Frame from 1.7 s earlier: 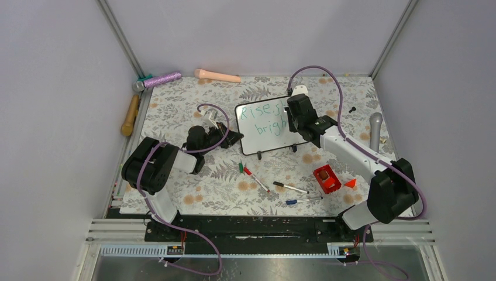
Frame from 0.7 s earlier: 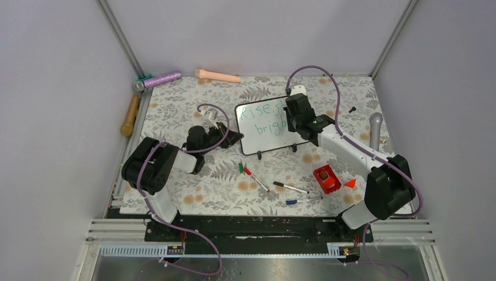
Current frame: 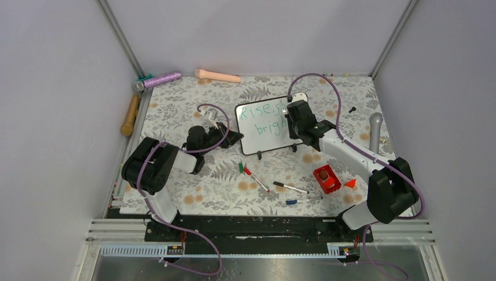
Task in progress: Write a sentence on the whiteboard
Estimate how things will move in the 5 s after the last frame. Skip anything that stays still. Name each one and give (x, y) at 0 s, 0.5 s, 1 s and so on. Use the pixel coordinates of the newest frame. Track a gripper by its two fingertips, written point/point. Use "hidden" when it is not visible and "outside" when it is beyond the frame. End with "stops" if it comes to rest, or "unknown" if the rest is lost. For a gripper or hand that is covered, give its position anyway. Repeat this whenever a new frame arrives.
green marker with white barrel: (292, 120) (294, 119) (296, 119) (297, 119) (310, 120) (317, 129) (319, 133) (318, 145) (315, 147) (313, 147) (294, 148)
green marker cap: (241, 167) (241, 167) (241, 167) (241, 167) (241, 167) (241, 167) (241, 167) (241, 167) (241, 167) (240, 167) (230, 161)
robot's left gripper: (242, 134)/(242, 134) (242, 134)/(242, 134) (242, 134)/(242, 134) (242, 134)/(242, 134) (233, 137)/(238, 137) (217, 145)/(230, 142) (206, 169)/(222, 158) (218, 174)/(234, 165) (230, 168)/(243, 163) (235, 167)/(241, 165) (227, 160)/(228, 160)
robot's right gripper: (294, 130)/(296, 130) (297, 131)/(298, 131) (300, 128)/(301, 128) (299, 129)/(300, 129) (307, 128)/(309, 128) (314, 134)/(315, 134) (315, 134)/(316, 134) (310, 143)/(312, 143) (310, 146)/(311, 146) (310, 146)/(311, 146) (295, 149)/(296, 149)

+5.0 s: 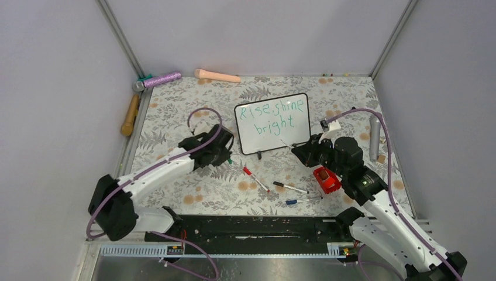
green marker with white barrel: (292, 148) (262, 158) (251, 155) (251, 155) (252, 155) (251, 155) (249, 156) (247, 155) stops
green marker cap: (229, 160) (222, 143) (230, 144) stops
robot's left gripper: (226, 157)/(226, 157) (219, 142)/(219, 142) (228, 144)/(228, 143) stops
robot's right gripper: (293, 149)/(294, 149) (261, 159)/(262, 158) (251, 156)/(252, 155) (251, 153)/(252, 153) (252, 154)/(253, 154) (251, 155)/(252, 155) (250, 156)/(251, 156) (249, 157)/(250, 157) (247, 155)/(248, 155) stops

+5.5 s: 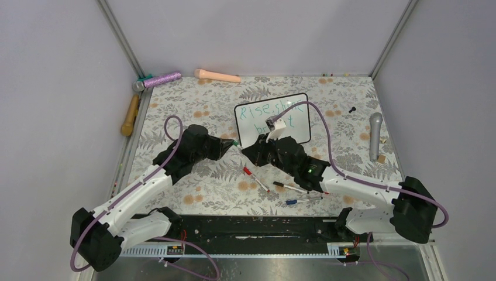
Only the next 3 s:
green marker with white barrel: (246, 152) (246, 152) (246, 153) (256, 157) (273, 164) (281, 174) (284, 177)
green marker cap: (235, 143) (234, 144) (234, 145) (243, 151) (259, 160) (268, 167) (271, 169)
robot's left gripper: (233, 143)/(233, 143) (228, 139)/(228, 138) (229, 144)/(229, 144) (234, 155)/(240, 145) (210, 156)/(227, 146) (199, 147)/(221, 144) (180, 145)/(203, 146)
robot's right gripper: (244, 150)/(245, 149) (236, 145)/(237, 144) (237, 149)/(238, 148) (246, 150)/(247, 150) (267, 164)/(268, 164) (277, 161)/(296, 160) (319, 148)/(341, 148)

